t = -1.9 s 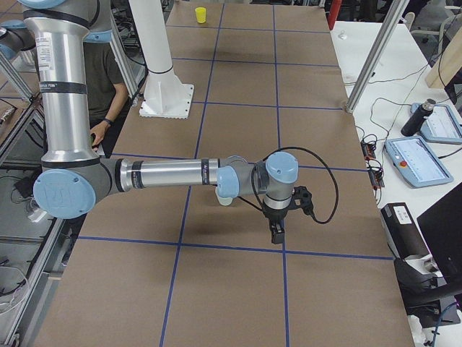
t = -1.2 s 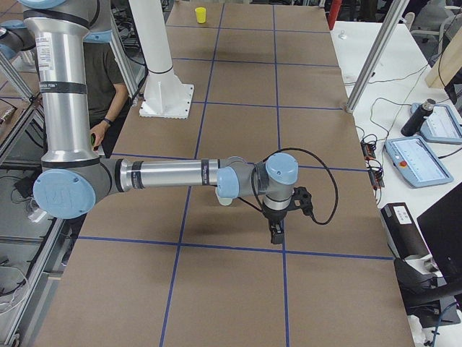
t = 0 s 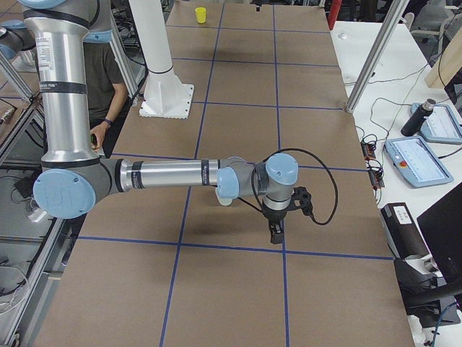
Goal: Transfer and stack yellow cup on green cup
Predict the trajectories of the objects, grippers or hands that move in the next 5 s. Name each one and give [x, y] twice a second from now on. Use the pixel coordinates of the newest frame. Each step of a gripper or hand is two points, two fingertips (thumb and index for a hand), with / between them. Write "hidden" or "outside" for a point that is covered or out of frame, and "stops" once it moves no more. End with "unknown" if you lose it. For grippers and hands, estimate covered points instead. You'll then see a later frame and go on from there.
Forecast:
robot's left gripper: [259, 7]/[257, 11] [257, 13]/[256, 17] [253, 19]/[256, 22] [250, 24]/[256, 28] [241, 24]/[249, 29] [228, 20]/[239, 26] [214, 14]/[227, 17] [208, 14]/[220, 14] [199, 18]/[210, 18] [194, 17]/[205, 17] [194, 16]/[205, 16]
robot's right gripper: [268, 217]/[274, 241] [268, 217]/[274, 240] [268, 217]/[274, 241] [268, 216]/[275, 239] [271, 215]/[278, 238] [272, 213]/[280, 236] [275, 210]/[284, 233] [275, 208]/[285, 230] [276, 205]/[286, 227] [272, 202]/[283, 223] [271, 200]/[281, 220]

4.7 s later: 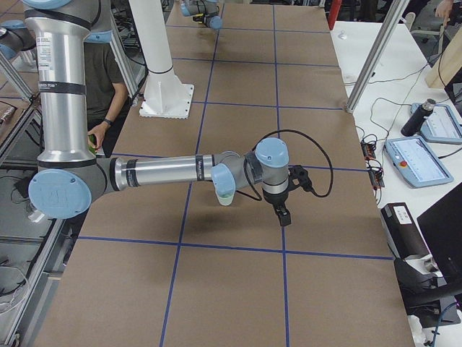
yellow cup: [201, 15] [201, 15] hidden hidden hidden hidden [251, 25] [259, 51] [267, 77] hidden hidden
robot's left gripper: [194, 15]/[205, 15] [194, 16]/[205, 15] [194, 15]/[205, 15] [197, 8]/[205, 8] outside [229, 1]/[236, 5] [261, 19]/[266, 24] [286, 45]/[288, 51] [276, 81]/[273, 87] [271, 89]/[262, 93] [271, 94]/[261, 97]
robot's right gripper: [271, 201]/[282, 222] [271, 199]/[282, 220] [271, 197]/[282, 218] [271, 196]/[282, 216] [270, 197]/[281, 217] [270, 194]/[281, 214] [271, 188]/[284, 206] [270, 181]/[282, 201] [281, 154]/[290, 173] [283, 118]/[288, 136] [274, 99]/[278, 116]

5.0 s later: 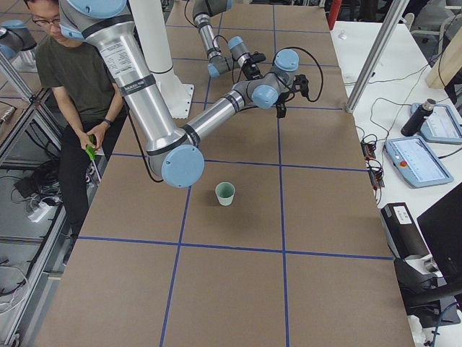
yellow cup: hidden hidden [252, 100] [251, 100] [250, 100] [250, 100] [250, 100] [252, 99] [259, 101] [266, 119] [260, 143]
robot's left gripper: [271, 93]/[261, 97] [265, 96]/[255, 101] [261, 98]/[250, 103] [260, 97]/[250, 103] [260, 98]/[250, 103] [260, 98]/[249, 103] [258, 98]/[248, 103] [259, 96]/[244, 102] [259, 94]/[244, 101] [262, 90]/[249, 98] [283, 82]/[275, 92]
robot's right gripper: [275, 99]/[279, 116] [267, 93]/[270, 110] [261, 91]/[264, 108] [258, 91]/[261, 107] [255, 94]/[257, 108] [253, 97]/[255, 106] [254, 100]/[254, 102] [255, 99]/[255, 100] [267, 101]/[267, 102] [279, 123]/[279, 123] [268, 151]/[268, 152]

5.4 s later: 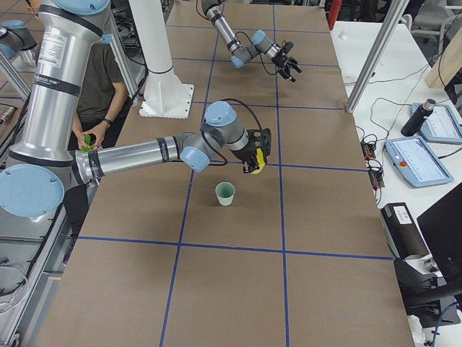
yellow cup: [256, 161] [246, 169] [240, 173] [234, 176] [228, 180] [227, 181] [226, 184] [226, 189] stops
human hand on the right: [83, 133]/[92, 148] [83, 132]/[91, 148] [83, 132]/[91, 148] [83, 132]/[91, 149] [83, 132]/[91, 149] [83, 132]/[91, 149] [83, 132]/[91, 149] [84, 132]/[92, 149] [86, 132]/[94, 148] [91, 132]/[97, 145] [95, 132]/[100, 143]
robot's left gripper: [300, 72]/[294, 81] [306, 56]/[303, 63] [304, 44]/[303, 52] [302, 44]/[300, 51] [294, 48]/[292, 53] [285, 48]/[283, 52] [284, 48]/[281, 52] [284, 48]/[281, 52] [283, 48]/[280, 52] [279, 41]/[277, 46] [282, 23]/[279, 28]
robot's right gripper: [258, 167]/[258, 168] [246, 175]/[246, 176] [239, 180]/[239, 181] [233, 186]/[233, 187] [230, 188]/[231, 189] [230, 189]/[230, 190] [229, 190]/[229, 191] [229, 192]/[229, 193] [229, 188]/[230, 197] [246, 181]/[248, 201] [271, 174]/[274, 194]

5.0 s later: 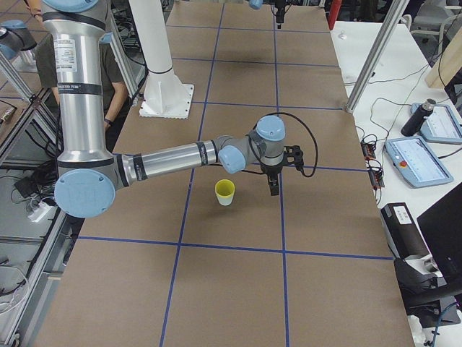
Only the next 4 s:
robot's left gripper: [281, 25]/[278, 30] [282, 1]/[280, 7] outside outside outside outside/[268, 1] stops
robot's right gripper: [269, 174]/[273, 194] [275, 180]/[277, 201] [274, 184]/[276, 205] [273, 187]/[275, 208] [272, 189]/[273, 210] [271, 193]/[272, 215] [272, 194]/[272, 216] [273, 195]/[273, 217] [275, 197]/[275, 219]

